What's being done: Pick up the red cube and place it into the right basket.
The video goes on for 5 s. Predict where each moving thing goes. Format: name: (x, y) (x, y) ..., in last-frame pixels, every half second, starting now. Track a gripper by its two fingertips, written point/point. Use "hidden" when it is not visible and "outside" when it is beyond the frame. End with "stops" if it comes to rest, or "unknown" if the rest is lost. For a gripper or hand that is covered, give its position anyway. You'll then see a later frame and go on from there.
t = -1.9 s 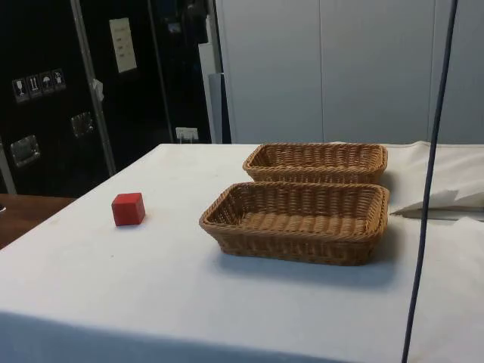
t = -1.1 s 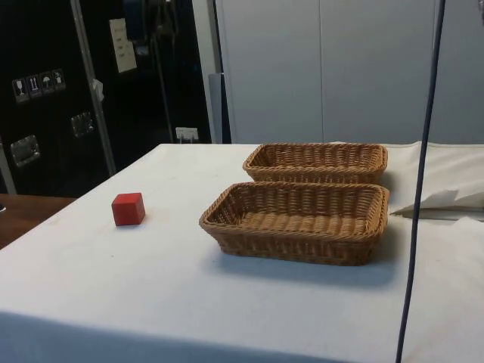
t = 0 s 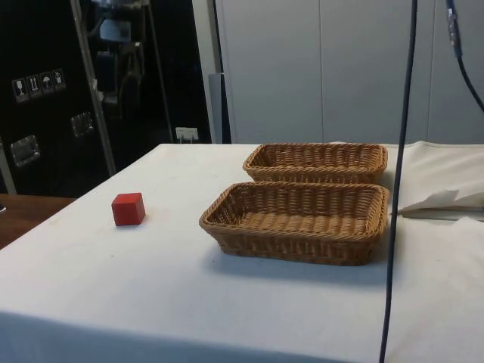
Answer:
red cube: (129, 209) (129, 209) (129, 209) (129, 209) (129, 209) (129, 209) (129, 209) (130, 208) (135, 188) (152, 165) (171, 143)
black robot gripper: (112, 118)/(126, 107) (101, 138)/(114, 126) (98, 166)/(112, 151) (100, 186)/(114, 169) (108, 196)/(121, 178) (117, 206)/(129, 187) (118, 217)/(130, 197) (120, 219)/(129, 203) (126, 199)/(134, 185) (143, 175)/(151, 162) (163, 153)/(169, 141)

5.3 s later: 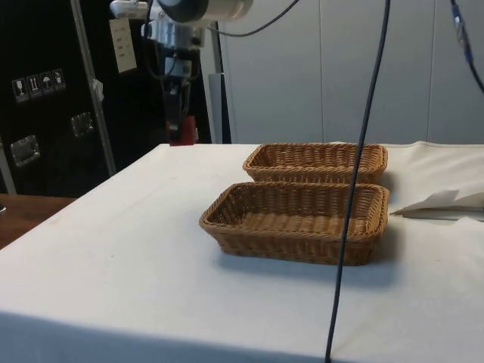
red cube: (182, 131) (202, 121) (217, 118) (233, 124) (249, 128) (266, 132) (285, 142) (298, 153) (300, 162) stops
black robot gripper: (175, 140)/(181, 129) (195, 130)/(200, 120) (210, 127)/(216, 117) (226, 132)/(231, 122) (242, 137)/(248, 126) (259, 141)/(265, 130) (278, 152)/(282, 140) (291, 163)/(294, 151) (294, 168)/(299, 154) (285, 160)/(293, 146) (272, 148)/(281, 136)

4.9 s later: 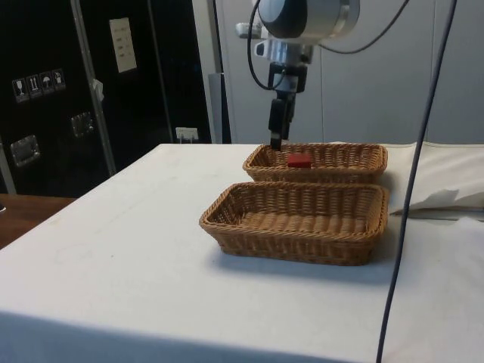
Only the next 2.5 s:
black robot gripper: (275, 150)/(284, 137) (260, 143)/(269, 131) (247, 138)/(256, 126) (221, 140)/(232, 129) (195, 142)/(207, 131) (179, 144)/(193, 132)

